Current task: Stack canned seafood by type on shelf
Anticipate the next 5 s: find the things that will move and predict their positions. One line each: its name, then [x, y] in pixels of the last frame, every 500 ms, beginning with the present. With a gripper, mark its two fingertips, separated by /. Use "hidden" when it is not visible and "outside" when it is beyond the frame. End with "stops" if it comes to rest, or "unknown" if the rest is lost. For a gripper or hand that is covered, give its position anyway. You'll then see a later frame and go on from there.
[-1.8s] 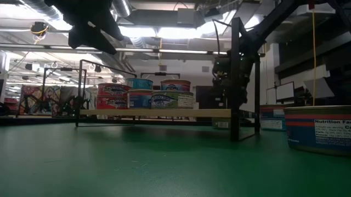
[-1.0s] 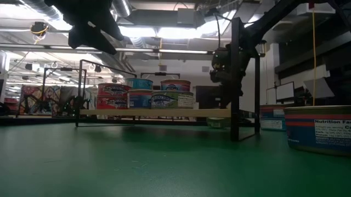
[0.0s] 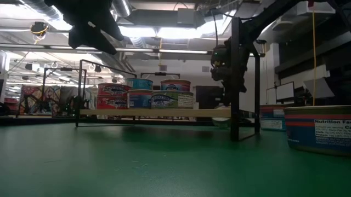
green tuna can: [222, 118] [221, 119] [220, 121] [219, 122] [219, 122] [219, 122] [219, 122] [219, 122] [218, 119] [218, 113] [217, 106]
robot's left gripper: [117, 53]/[123, 40] [117, 53]/[123, 40] [117, 53]/[123, 40] [117, 53]/[123, 40] [117, 53]/[123, 40] [117, 53]/[123, 41] [115, 60]/[120, 49] stops
robot's right gripper: [224, 103]/[224, 103] [217, 96]/[217, 96] [214, 87]/[214, 87] [218, 91]/[219, 91] [223, 105]/[225, 105] [223, 104]/[226, 106] [225, 117]/[228, 119] [224, 119]/[224, 120] [223, 116]/[223, 116] [220, 104]/[220, 104] [217, 96]/[217, 96]

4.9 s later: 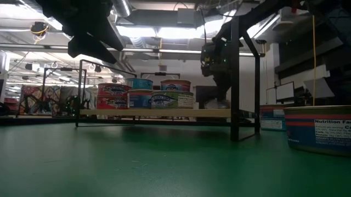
green tuna can: [217, 108] [217, 99] [217, 91] [214, 78] [203, 71] [184, 68] [175, 73] [175, 82] stops
robot's right gripper: [218, 98]/[218, 98] [217, 87]/[217, 87] [216, 81]/[216, 81] [212, 71]/[212, 71] [205, 64]/[205, 64] [183, 58]/[183, 58] [179, 63]/[179, 63] [180, 72]/[180, 72] [181, 77]/[181, 77] [180, 75]/[182, 80] [191, 60]/[193, 65]

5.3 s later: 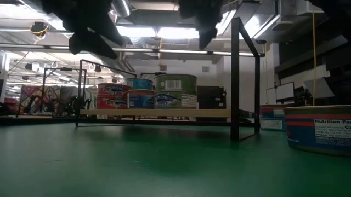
robot's left gripper: [118, 58]/[124, 45] [147, 2]/outside outside outside [201, 13]/outside [195, 30]/[205, 20] [194, 32]/[203, 23] stops
robot's right gripper: [202, 44]/[202, 48] [219, 7]/[218, 12] [266, 6]/[261, 12] [303, 49]/[299, 51] [294, 75]/[291, 71] [276, 87]/[274, 85] [274, 94]/[273, 93] [280, 105]/[277, 103] [276, 109]/[274, 108] [276, 109]/[276, 109] [269, 103]/[269, 103]

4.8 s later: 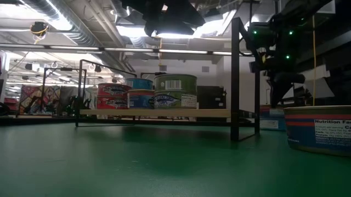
blue can with red stripes: [270, 112] [269, 111] [267, 106] [260, 98] [253, 91] [247, 87] [241, 85] [234, 83] [229, 79] [221, 74] [214, 68]
robot's left gripper: [194, 33]/[203, 23] [194, 33]/[203, 23] [194, 32]/[203, 23] [194, 32]/[203, 23] [194, 32]/[203, 23] [193, 23]/[202, 12] [193, 20]/[201, 9] [184, 14]/[192, 3] [175, 14]/[182, 6] [173, 23]/[180, 20] [172, 27]/[179, 26]
robot's right gripper: [271, 104]/[271, 104] [269, 102]/[269, 102] [270, 98]/[270, 98] [262, 88]/[262, 88] [254, 77]/[254, 77] [248, 75]/[248, 75] [242, 72]/[242, 72] [237, 69]/[237, 69] [231, 65]/[231, 65] [225, 58]/[225, 58] [219, 52]/[219, 52]

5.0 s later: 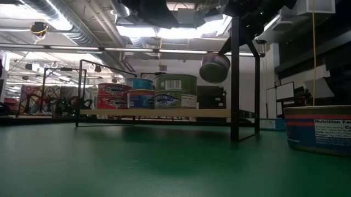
blue can with red stripes: [214, 68] [222, 97] [246, 112] [248, 115] [243, 115] [236, 115] stops
robot's left gripper: [172, 27]/[179, 26] [178, 30]/[183, 30] [190, 42]/[193, 45] [189, 43]/[193, 45] [188, 44]/[193, 45] [188, 44]/[193, 45] stops
robot's right gripper: [219, 52]/[219, 52] [218, 51]/[218, 51] [222, 54]/[222, 54] [221, 55]/[222, 55] [234, 69]/[236, 70] [234, 83]/[236, 89] [233, 88]/[236, 93] [227, 90]/[229, 92] [232, 92]/[234, 94] [237, 97]/[238, 99] [237, 96]/[238, 99]

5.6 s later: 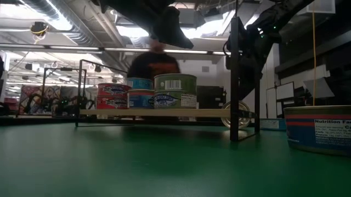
blue can with red stripes: [236, 115] [236, 115] [236, 123] stops
light blue can: [273, 124] [273, 124] [273, 124] [273, 124] [273, 124] [273, 124] [268, 124] [262, 124] [264, 124] [254, 115] [243, 107]
robot's right gripper: [237, 97]/[238, 99] [234, 101]/[235, 103] [233, 104]/[235, 106] [237, 106]/[238, 107] [270, 111]/[267, 110] [284, 121]/[282, 120] [279, 125]/[278, 123] [267, 122]/[266, 121] [266, 121]/[266, 121] [258, 112]/[258, 112] [243, 97]/[243, 97]

